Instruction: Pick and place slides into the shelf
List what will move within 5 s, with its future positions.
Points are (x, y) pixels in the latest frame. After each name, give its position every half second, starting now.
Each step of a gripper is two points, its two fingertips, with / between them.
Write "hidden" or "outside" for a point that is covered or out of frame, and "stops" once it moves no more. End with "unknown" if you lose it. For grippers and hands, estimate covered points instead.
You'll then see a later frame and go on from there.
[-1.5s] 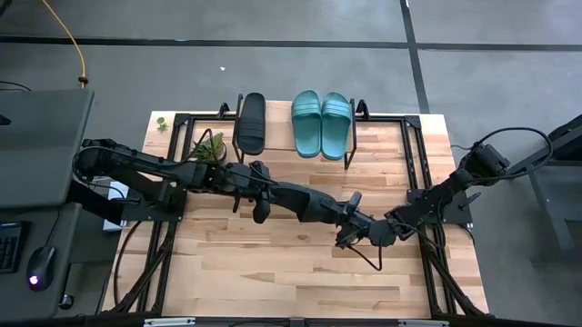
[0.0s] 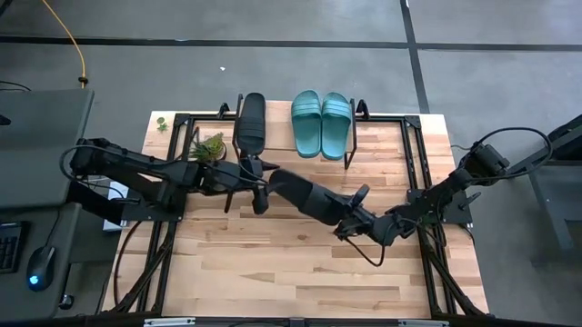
black slide sandal: (305, 195) (302, 173) (299, 151) (294, 136) (289, 125) (284, 117) (281, 118) (278, 119) (276, 120) (276, 127) (277, 132)
robot's left gripper: (281, 169)/(285, 184) (270, 171)/(274, 185) (262, 169)/(267, 182) stops
robot's right gripper: (324, 194)/(324, 194) (325, 173)/(325, 173) (322, 151)/(322, 151) (305, 139)/(305, 139) (296, 129)/(296, 129) (296, 122)/(296, 122) (291, 124)/(291, 124) (290, 124)/(290, 124) (282, 129)/(286, 124) (282, 134)/(290, 125) (281, 139)/(289, 130)

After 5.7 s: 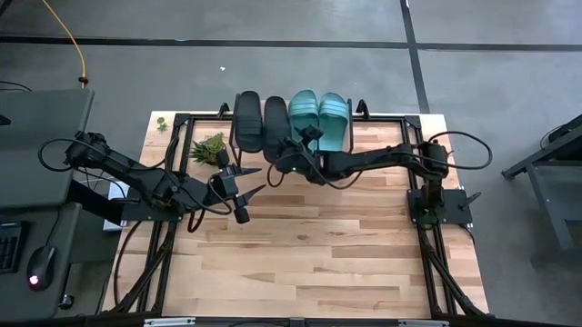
robot's right gripper: (283, 142)/(294, 128) (283, 144)/(294, 130) (283, 144)/(294, 129) (275, 160)/(283, 142) (278, 165)/(285, 147) (279, 165)/(285, 147) (283, 159)/(290, 143) (278, 166)/(284, 149) (280, 160)/(287, 145) (279, 162)/(285, 147) (277, 171)/(282, 155)

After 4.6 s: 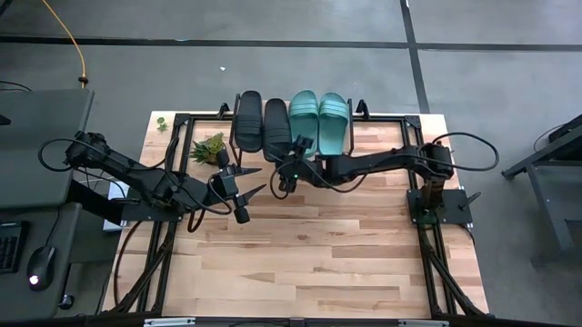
robot's left gripper: (262, 170)/(267, 184) (262, 170)/(267, 184) (262, 170)/(267, 184) (262, 170)/(267, 184) (262, 170)/(267, 184) (252, 166)/(257, 179) (247, 176)/(249, 190) (247, 178)/(250, 192) (248, 181)/(250, 195) (249, 183)/(251, 197) (252, 202)/(250, 217)
robot's right gripper: (279, 164)/(285, 148) (276, 170)/(281, 154) (274, 166)/(280, 150) (278, 157)/(285, 141) (277, 159)/(284, 143) (275, 175)/(280, 157) (284, 200)/(285, 183) (286, 212)/(285, 193) (285, 205)/(286, 187) (284, 202)/(286, 184) (291, 201)/(293, 183)

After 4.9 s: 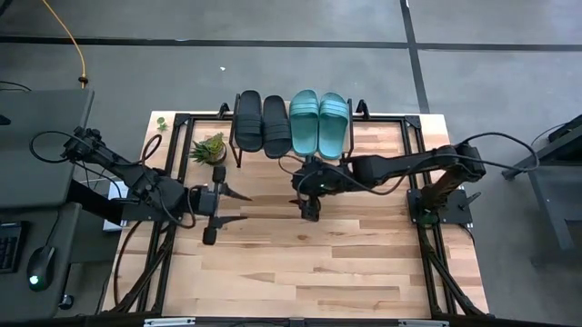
robot's left gripper: (252, 201)/(250, 215) (258, 187)/(257, 201) (260, 176)/(260, 189) (263, 168)/(262, 181) (259, 162)/(259, 175) (244, 158)/(243, 171) (228, 157)/(228, 171) (228, 158)/(228, 171) (230, 158)/(230, 171) (232, 160)/(232, 173) (235, 163)/(235, 176)
robot's right gripper: (290, 201)/(291, 183) (297, 204)/(298, 185) (302, 200)/(302, 181) (322, 193)/(322, 174) (351, 189)/(349, 170) (371, 186)/(369, 166) (391, 184)/(387, 164) (395, 185)/(391, 165) (389, 188)/(387, 168) (386, 185)/(385, 166) (384, 184)/(383, 165)

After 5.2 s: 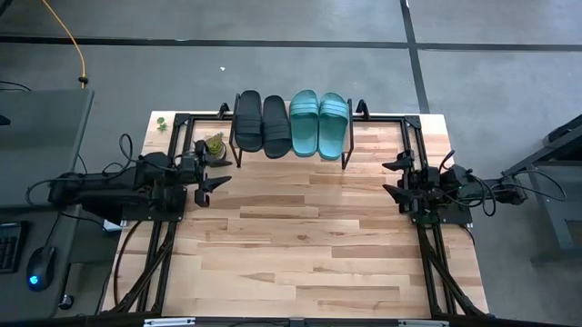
robot's right gripper: (382, 184)/(381, 165) (382, 185)/(381, 165) (380, 183)/(380, 164) (379, 183)/(379, 165) (368, 187)/(370, 169) (364, 193)/(366, 175) stops

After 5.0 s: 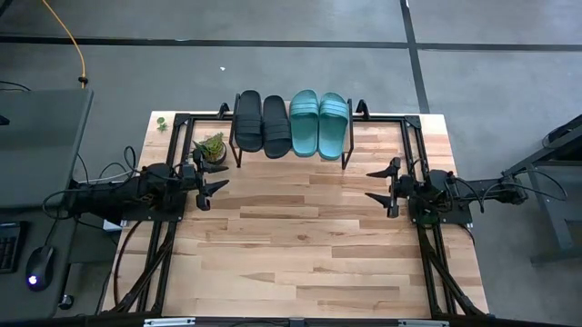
robot's left gripper: (229, 169)/(230, 180) (229, 169)/(230, 180) (229, 169)/(230, 180) (228, 167)/(230, 178) (230, 179)/(229, 189) (232, 184)/(231, 187) stops

